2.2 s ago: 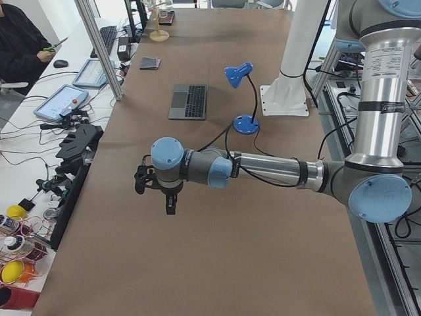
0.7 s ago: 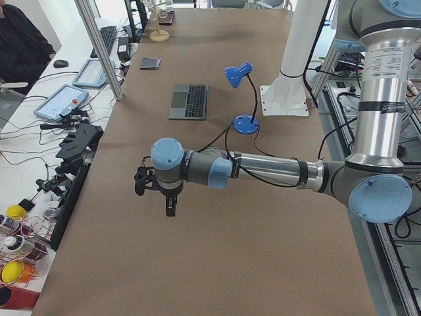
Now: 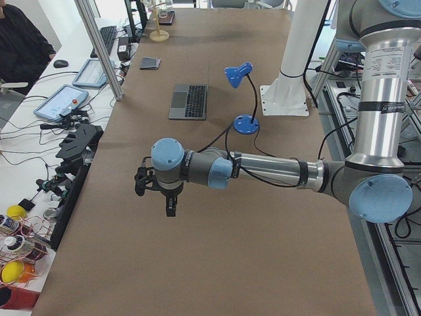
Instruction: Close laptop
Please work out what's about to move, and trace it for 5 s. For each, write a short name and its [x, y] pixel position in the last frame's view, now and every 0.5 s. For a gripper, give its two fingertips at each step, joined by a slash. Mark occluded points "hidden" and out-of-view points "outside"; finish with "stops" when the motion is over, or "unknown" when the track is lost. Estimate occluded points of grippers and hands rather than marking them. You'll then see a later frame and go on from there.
left gripper: [171, 217]/[171, 215] [167, 210]/[167, 208] [167, 189]/[167, 187] [170, 157]/[170, 155] [176, 127]/[176, 125] [191, 110]/[191, 109] [202, 100]/[202, 98] [211, 93]/[211, 91] stops
right gripper: outside outside outside outside [183, 19]/[185, 18] [194, 27]/[196, 26] [209, 34]/[210, 33] [219, 42]/[220, 41] [222, 51]/[223, 50] [219, 55]/[221, 54] [214, 56]/[215, 55]

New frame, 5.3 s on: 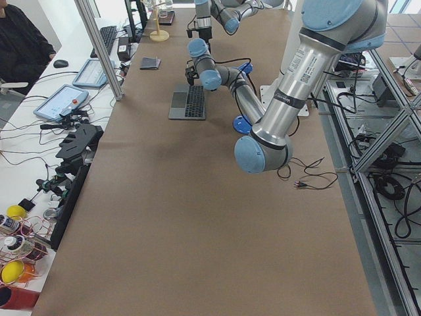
left gripper: [212, 91]/[212, 90] [206, 90]/[206, 89] [200, 90]/[200, 88] [192, 91]/[192, 90] [184, 94]/[184, 93] [179, 99]/[179, 97] [178, 107]/[178, 106] [174, 107]/[174, 106] [171, 106]/[171, 105] [167, 114]/[167, 113] [165, 139]/[164, 137]
right gripper: [210, 57]/[210, 56] [205, 58]/[206, 57] [201, 59]/[202, 58] [194, 62]/[195, 61] [186, 66]/[187, 65] [181, 71]/[181, 70] [180, 79]/[181, 77] [178, 71]/[179, 70] [176, 63]/[177, 61] [175, 52]/[176, 51] [177, 38]/[178, 37]

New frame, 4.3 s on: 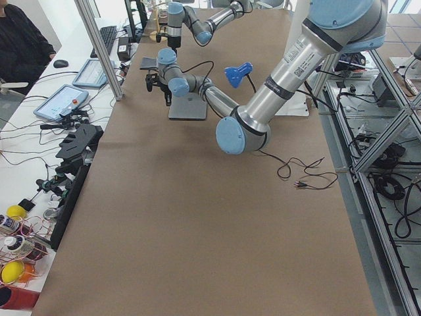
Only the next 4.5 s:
left gripper: [168, 106]/[168, 105] [166, 130]/[165, 129] [163, 155]/[162, 153] [162, 177]/[161, 175] [164, 196]/[162, 194] [166, 216]/[164, 212] [166, 221]/[165, 217] stops
right gripper: [174, 57]/[176, 56] [176, 43]/[178, 42] [178, 28]/[180, 28] [182, 19]/[183, 19] [188, 18]/[189, 17] [194, 17]/[194, 16] stops

